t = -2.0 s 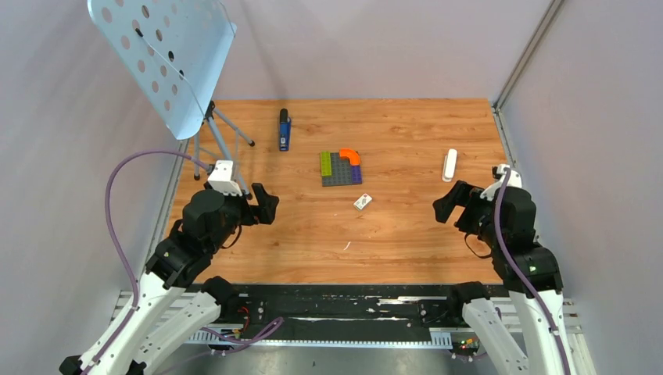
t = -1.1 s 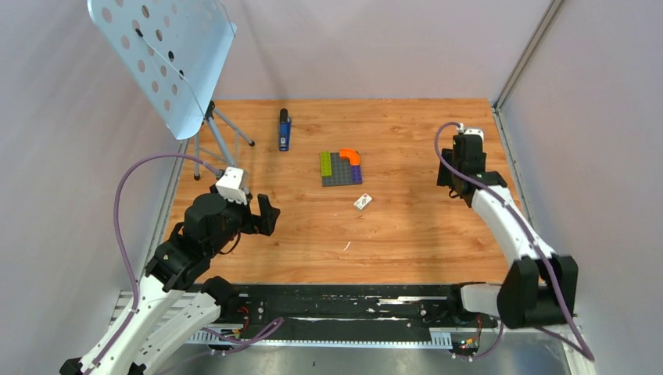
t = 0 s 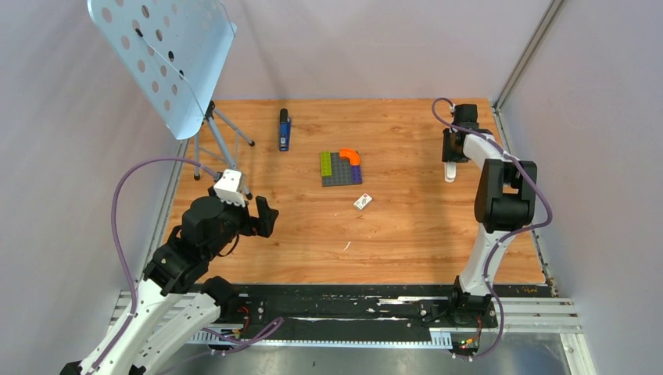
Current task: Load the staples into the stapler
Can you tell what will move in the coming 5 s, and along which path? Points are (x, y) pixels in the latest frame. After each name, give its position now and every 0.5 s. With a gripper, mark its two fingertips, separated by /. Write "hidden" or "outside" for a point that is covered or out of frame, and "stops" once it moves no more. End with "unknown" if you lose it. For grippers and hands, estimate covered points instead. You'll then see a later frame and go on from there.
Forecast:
white stapler: (450, 165) (415, 187) (383, 207) (359, 219) (335, 230) (330, 232) (327, 233) stops
robot's left gripper: (247, 203)/(277, 210) (252, 204)/(280, 210) (287, 215)/(306, 217) (311, 216)/(320, 216) (315, 220)/(322, 219) (320, 221)/(320, 221) (315, 225)/(315, 225) (313, 224)/(313, 224) (306, 222)/(306, 222) (299, 217)/(299, 217) (298, 215)/(298, 215)
robot's right gripper: (448, 160)/(455, 161) (436, 162)/(444, 162) (375, 207)/(381, 202) (343, 231)/(347, 224) (329, 230)/(333, 222) (324, 233)/(330, 221) (315, 229)/(323, 216) (312, 227)/(316, 219) (330, 234)/(334, 226) (349, 248)/(353, 241) (349, 246)/(356, 236)

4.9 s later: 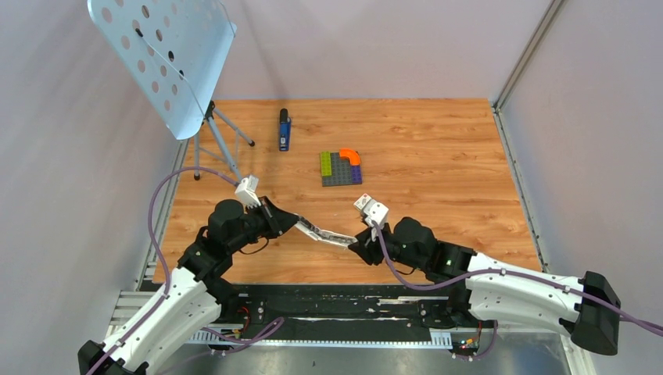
white stapler: (324, 234) (322, 230) (323, 233) hidden hidden hidden hidden hidden (413, 208) stops
robot's left gripper: (298, 216)/(298, 216) (298, 215)/(299, 215) (300, 217)/(300, 217) (300, 216)/(301, 216) (286, 214)/(305, 214) (282, 221)/(304, 223) (282, 221)/(304, 224) (280, 220)/(303, 222) (279, 202)/(304, 204) (284, 168)/(310, 171) (287, 147)/(306, 149)
robot's right gripper: (349, 245)/(355, 237) (337, 240)/(351, 219) (316, 233)/(322, 218) (312, 230)/(313, 224) (358, 208)/(359, 202) (397, 202)/(398, 196) (407, 215)/(406, 210) (408, 213)/(407, 204) (398, 194)/(402, 177) (394, 170)/(425, 161) (401, 169)/(431, 165)

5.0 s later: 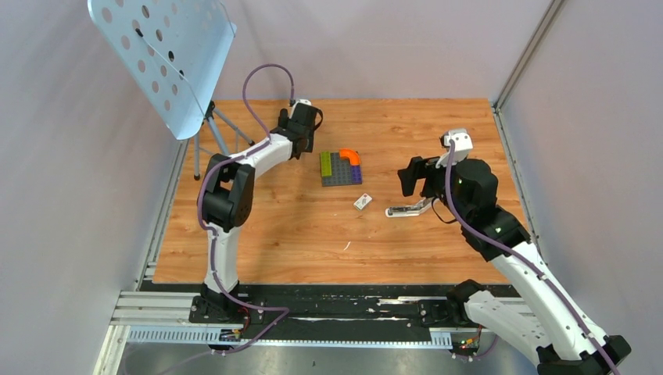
blue stapler: (284, 129) (284, 129) (284, 129) (294, 146) (299, 162) (310, 169) (317, 167) (317, 166) (317, 165) (321, 174) (325, 185)
robot's left gripper: (284, 143)/(302, 144) (275, 134)/(292, 134) (282, 137)/(288, 137) (292, 148)/(298, 149) (294, 163)/(300, 164) (301, 171)/(306, 173) (307, 169)/(312, 171) (308, 168)/(313, 170) (308, 168)/(313, 170) (309, 170)/(314, 171) (306, 164)/(321, 169)
robot's right gripper: (400, 170)/(429, 165) (395, 173)/(423, 165) (393, 174)/(417, 166) (389, 177)/(409, 172) (378, 174)/(393, 173) (357, 175)/(364, 179) (339, 161)/(344, 168) (332, 157)/(337, 163) (333, 157)/(337, 163) (332, 155)/(332, 155) (337, 171)/(337, 172)

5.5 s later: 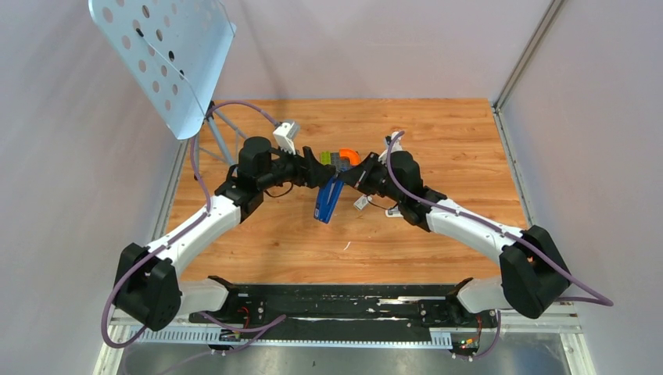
blue stapler: (329, 195) (333, 199) (338, 205) (345, 202) (354, 190) (357, 181) (358, 181) (358, 183) (358, 184) (358, 184) (357, 194)
robot's left gripper: (318, 166)/(333, 171) (330, 174)/(334, 176) (324, 179)/(329, 182) (312, 186)/(317, 189) (308, 191)/(312, 194) (292, 195)/(307, 201) (280, 173)/(300, 182) (314, 200)/(324, 207) (320, 208)/(327, 213) (318, 217)/(329, 223) (300, 202)/(320, 213)
robot's right gripper: (339, 176)/(339, 176) (338, 179)/(339, 179) (353, 187)/(354, 187) (376, 184)/(376, 184) (393, 173)/(393, 173) (402, 166)/(402, 167) (399, 161)/(399, 161) (394, 163)/(394, 163) stops

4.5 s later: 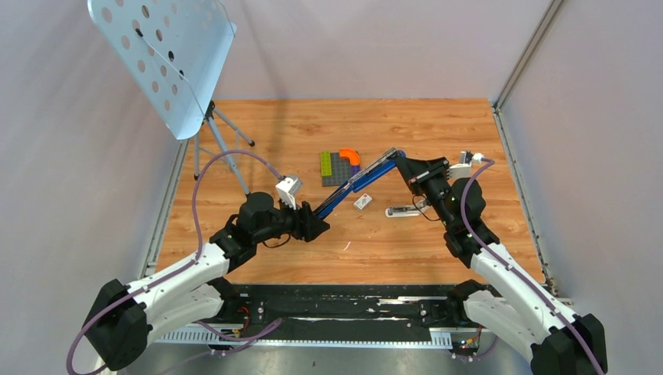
blue stapler: (357, 184) (357, 195) (350, 207) (347, 211) (344, 210) (321, 210) (295, 210) (289, 210) stops
robot's left gripper: (317, 218)/(329, 224) (299, 200)/(319, 210) (323, 193)/(339, 205) (343, 194)/(355, 204) (349, 199)/(351, 200) (309, 194)/(312, 195) (291, 194)/(294, 195) (283, 197)/(295, 197) (317, 181)/(335, 185) (351, 192)/(368, 202) (352, 196)/(368, 207)
robot's right gripper: (396, 157)/(396, 157) (392, 162)/(392, 162) (381, 170)/(381, 170) (375, 173)/(375, 173) (374, 171)/(376, 173) (381, 168)/(394, 179) (394, 168)/(412, 177) (400, 170)/(420, 178) (402, 173)/(424, 180) (414, 175)/(438, 181) (418, 176)/(443, 182)

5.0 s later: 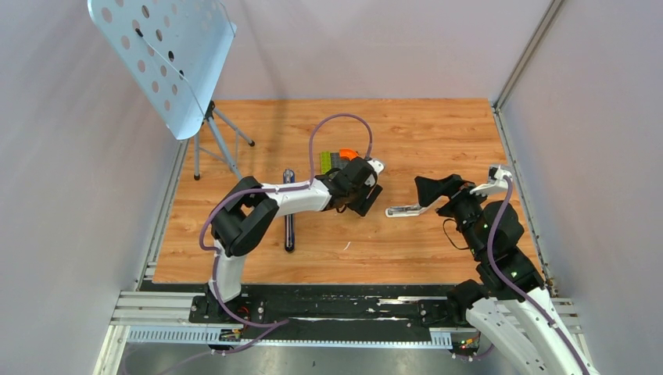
robot's left gripper: (352, 196)/(368, 207) (357, 200)/(366, 206) (348, 208)/(355, 212) (329, 225)/(336, 230) (328, 229)/(334, 236) (330, 232)/(335, 240) stops
robot's right gripper: (418, 176)/(443, 182) (419, 176)/(444, 182) (415, 193)/(440, 198) (378, 206)/(393, 206) (354, 216)/(362, 216) (346, 217)/(353, 220) (345, 225)/(351, 227) (343, 229)/(349, 232) (342, 232)/(348, 235) (343, 224)/(351, 227) (338, 231)/(345, 233)

